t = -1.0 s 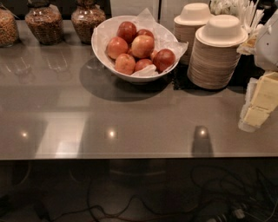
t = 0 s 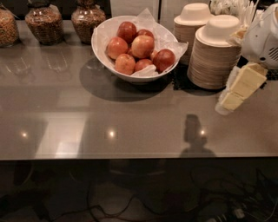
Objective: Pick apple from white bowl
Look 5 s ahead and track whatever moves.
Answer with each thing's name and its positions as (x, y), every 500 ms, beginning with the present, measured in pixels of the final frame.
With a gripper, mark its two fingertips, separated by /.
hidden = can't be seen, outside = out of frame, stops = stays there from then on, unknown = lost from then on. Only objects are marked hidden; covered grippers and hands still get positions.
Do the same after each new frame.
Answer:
robot gripper with yellow fingers: (222, 111)/(228, 41) (193, 88)/(209, 23) (169, 68)/(189, 7) (161, 65)/(182, 7) (152, 63)/(174, 6) (144, 62)/(167, 8) (139, 62)/(160, 13) (135, 60)/(155, 17) (135, 60)/(155, 21) (135, 61)/(152, 26) (135, 59)/(149, 31)

